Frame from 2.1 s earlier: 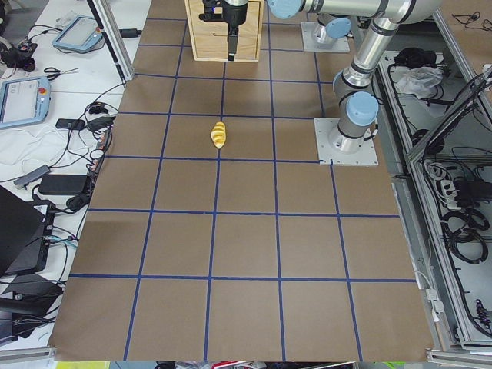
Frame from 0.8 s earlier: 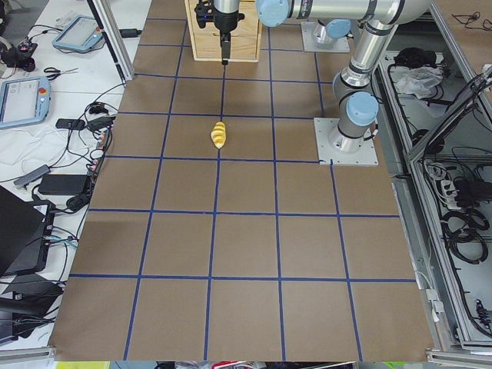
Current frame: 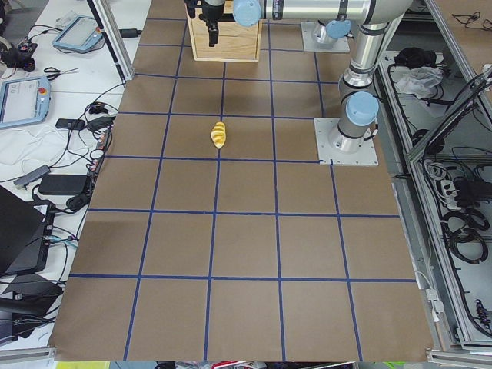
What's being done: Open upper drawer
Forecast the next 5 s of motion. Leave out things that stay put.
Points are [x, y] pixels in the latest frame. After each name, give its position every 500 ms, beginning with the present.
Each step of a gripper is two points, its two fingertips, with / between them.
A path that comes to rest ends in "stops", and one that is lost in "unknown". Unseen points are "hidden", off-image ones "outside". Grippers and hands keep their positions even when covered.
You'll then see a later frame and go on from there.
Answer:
wooden upper drawer with black handle: [224, 17] [224, 17] [224, 17] [224, 17] [224, 17] [224, 17] [224, 17] [224, 18] [224, 22] [224, 26] [223, 30]
black two-finger gripper: [211, 46]/[214, 42] [214, 35]/[218, 32] [215, 35]/[220, 33] [218, 36]/[222, 34] [219, 37]/[223, 35] [219, 37]/[223, 36] [219, 38]/[224, 37] [218, 41]/[222, 39] [216, 47]/[220, 45] [213, 52]/[217, 50] [212, 57]/[216, 54]

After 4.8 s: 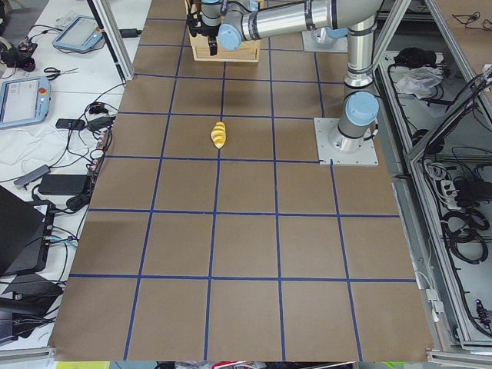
black two-finger gripper: [211, 55]/[215, 53] [212, 59]/[216, 56] [213, 61]/[217, 59] [213, 63]/[218, 61] [214, 65]/[218, 63] [216, 66]/[220, 64] [219, 64]/[224, 61] [223, 62]/[228, 57] [223, 61]/[226, 55] [221, 60]/[221, 54] [219, 61]/[219, 54]

